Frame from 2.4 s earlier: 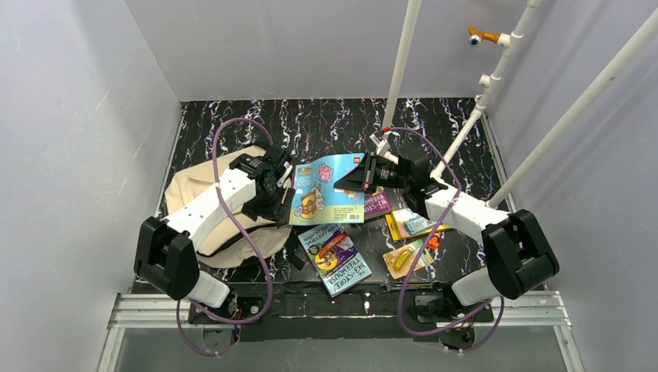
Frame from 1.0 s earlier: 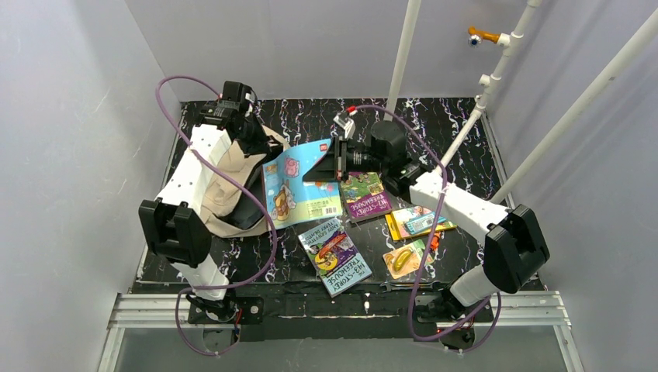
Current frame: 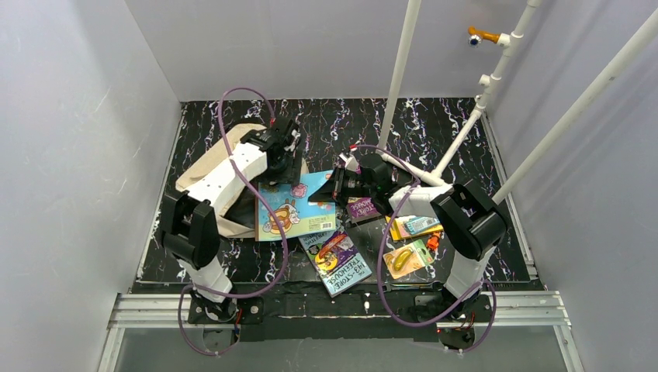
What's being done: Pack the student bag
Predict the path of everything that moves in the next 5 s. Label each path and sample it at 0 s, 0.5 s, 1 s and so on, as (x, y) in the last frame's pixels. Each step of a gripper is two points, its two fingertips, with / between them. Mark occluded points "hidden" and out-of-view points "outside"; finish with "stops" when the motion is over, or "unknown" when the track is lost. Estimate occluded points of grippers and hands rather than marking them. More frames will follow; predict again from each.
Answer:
beige backpack: (239, 182) (241, 182) (244, 183) (248, 186) (252, 189) (255, 190) (257, 192) stops
light blue cartoon bear book: (296, 208) (300, 210) (300, 207) (296, 194) (292, 181) (288, 186) (283, 193) (278, 197) (270, 200) stops
robot's left gripper: (271, 182)/(291, 185) (241, 179)/(272, 182) (256, 190)/(258, 190) (249, 170)/(249, 170) (266, 181)/(266, 181) (271, 176)/(271, 176) (273, 175)/(273, 175) (268, 179)/(268, 179) (257, 178)/(257, 178) (260, 186)/(260, 186) (262, 186)/(262, 186)
robot's right gripper: (310, 198)/(310, 198) (312, 201)/(312, 201) (314, 204)/(314, 204) (312, 202)/(312, 202) (304, 169)/(304, 169) (295, 168)/(295, 168) (272, 179)/(274, 182) (286, 192)/(286, 192) (289, 202)/(307, 202) (347, 247)/(372, 256) (349, 251)/(366, 272)

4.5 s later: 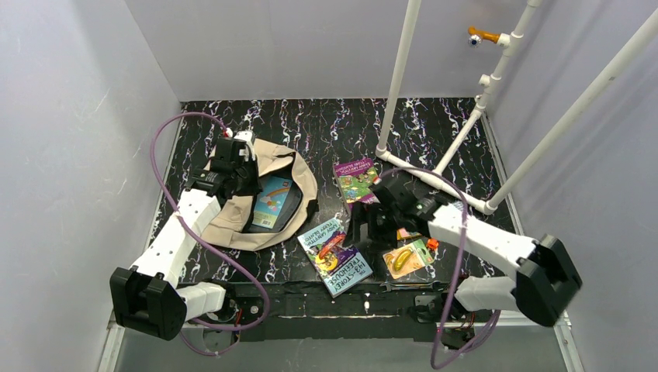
blue Treehouse paperback: (335, 257) (335, 257) (335, 257) (333, 256) (336, 241) (341, 221) (339, 222) (334, 222) (334, 222) (334, 219) (342, 210)
robot's left gripper: (260, 186)/(260, 186) (262, 186)/(262, 186) (263, 186)/(263, 186) (264, 186)/(264, 186) (265, 187)/(265, 187) (266, 188)/(267, 188) (286, 188)/(311, 205) (336, 231)/(346, 261) (352, 220)/(354, 223) (351, 215)/(353, 218) (290, 173)/(320, 192)
robot's right gripper: (344, 244)/(369, 250) (350, 252)/(368, 273) (345, 265)/(363, 287) (336, 264)/(352, 285) (350, 260)/(352, 263) (372, 221)/(375, 224) (368, 222)/(371, 224) (362, 223)/(365, 226) (362, 221)/(365, 224) (344, 208)/(357, 226) (358, 194)/(363, 196)

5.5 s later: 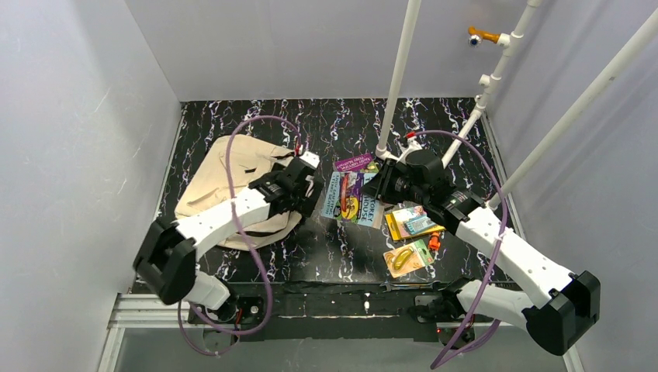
beige backpack: (245, 192) (253, 195) (261, 197) (265, 197) (266, 195) (271, 198) (270, 198) (263, 198) (261, 198) (261, 198) (269, 198)
blue Treehouse paperback: (353, 198) (329, 202) (305, 206) (287, 206) (281, 203) (286, 208) (291, 208) hidden hidden hidden hidden
robot's left gripper: (280, 190)/(306, 204) (282, 192)/(283, 192) (277, 174)/(277, 174) (285, 173)/(285, 173) (280, 177)/(280, 177) (271, 187)/(271, 187) (271, 194)/(299, 202) (350, 195)/(366, 197) (350, 207)/(361, 205) (359, 196)/(359, 196) (365, 177)/(365, 177)
robot's right gripper: (361, 189)/(366, 190) (353, 198)/(358, 200) (315, 184)/(318, 187) (290, 190)/(294, 193) (271, 186)/(285, 192) (310, 196)/(334, 190) (382, 182)/(407, 187) (380, 182)/(401, 187) (381, 184)/(401, 188) (381, 183)/(405, 190) (384, 192)/(398, 211)

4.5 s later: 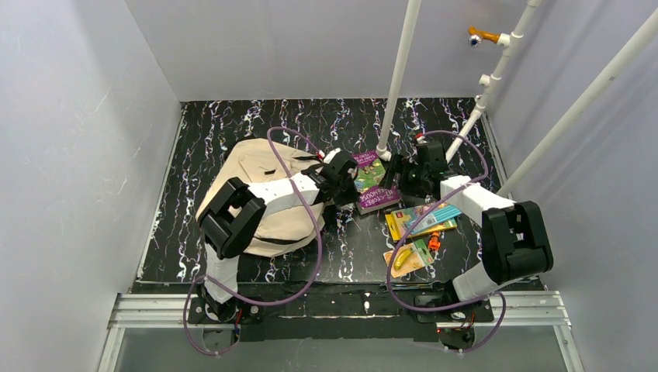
purple Treehouse paperback: (372, 182) (370, 182) (368, 182) (368, 181) (364, 175) (353, 175) (359, 176) (365, 177) (361, 177) stops
robot's left gripper: (359, 198)/(359, 198) (364, 176)/(364, 176) (364, 196)/(384, 211) (364, 191)/(368, 206) (365, 193)/(366, 194) (364, 181)/(364, 182) (355, 179)/(369, 198) (306, 195)/(326, 214) (283, 184)/(288, 187) (275, 178)/(293, 187) (308, 212)/(319, 219)
robot's right gripper: (380, 184)/(404, 191) (384, 191)/(399, 210) (388, 183)/(407, 196) (397, 182)/(417, 196) (397, 181)/(416, 196) (379, 172)/(389, 192) (360, 179)/(362, 184) (371, 186)/(377, 189) (371, 187)/(379, 187) (353, 191)/(360, 191) (373, 196)/(381, 195)

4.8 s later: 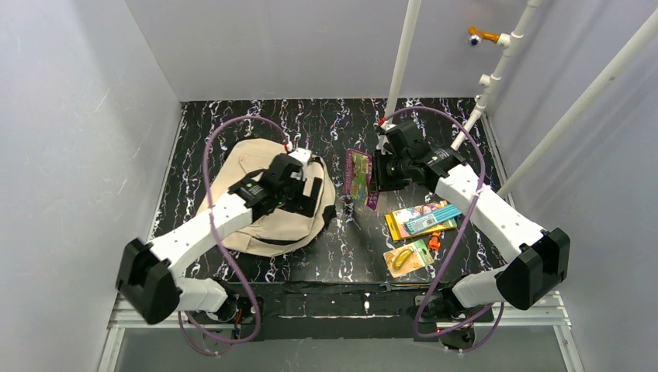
purple Treehouse paperback: (361, 179) (363, 187) (352, 198) (358, 200) (344, 201) (326, 212) (314, 222) (291, 209) (285, 206) (281, 210) hidden
robot's left gripper: (288, 196)/(314, 207) (302, 206)/(302, 206) (285, 189)/(285, 189) (298, 205)/(299, 206) (299, 207)/(299, 207) (281, 183)/(281, 183) (290, 188)/(290, 188) (294, 191)/(294, 191) (290, 190)/(290, 190) (287, 190)/(287, 190) (285, 201)/(285, 201)
robot's right gripper: (369, 189)/(377, 188) (372, 197)/(380, 196) (354, 207)/(360, 205) (375, 206)/(383, 203) (372, 209)/(379, 206) (343, 211)/(349, 211) (337, 213)/(341, 213) (325, 215)/(330, 219) (279, 203)/(283, 207) (285, 211)/(291, 213) (292, 213)/(309, 211)

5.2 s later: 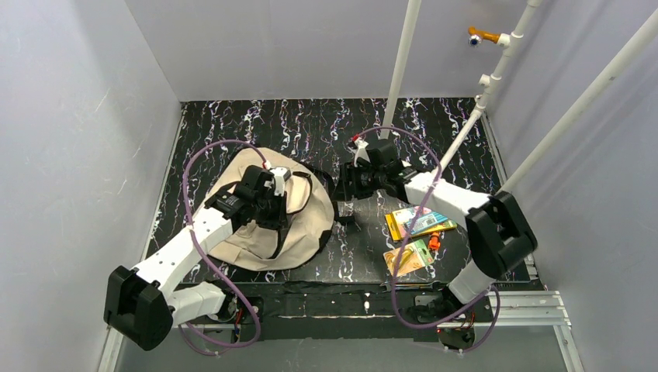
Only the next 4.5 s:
beige backpack: (268, 211) (268, 211) (266, 211) (263, 211) (266, 211) (282, 220) (282, 220) (283, 220) (288, 224) (288, 225)
light blue cartoon bear book: hidden hidden hidden hidden (279, 230) (298, 238) (297, 239) (302, 234) (311, 239) (311, 241)
blue Treehouse paperback: hidden hidden hidden hidden (281, 228) (298, 235) (297, 236) (302, 232) (311, 236) (311, 239)
purple Treehouse paperback: hidden (282, 213) hidden hidden (286, 215) (296, 224) (297, 225) (301, 224) (310, 228) (312, 229)
robot's left gripper: (289, 225)/(289, 225) (274, 225)/(290, 226) (275, 230)/(280, 229) (277, 222)/(277, 222) (257, 211)/(257, 211) (266, 218)/(266, 218) (270, 220)/(270, 220) (269, 224)/(269, 224) (286, 229)/(286, 229) (306, 245)/(307, 245)
robot's right gripper: (330, 199)/(344, 196) (310, 212)/(329, 207) (296, 228)/(315, 225) (287, 233)/(306, 231) (318, 238)/(318, 238) (320, 226)/(337, 221) (318, 240)/(341, 229) (343, 229)/(343, 229) (337, 222)/(357, 219) (330, 223)/(356, 213)

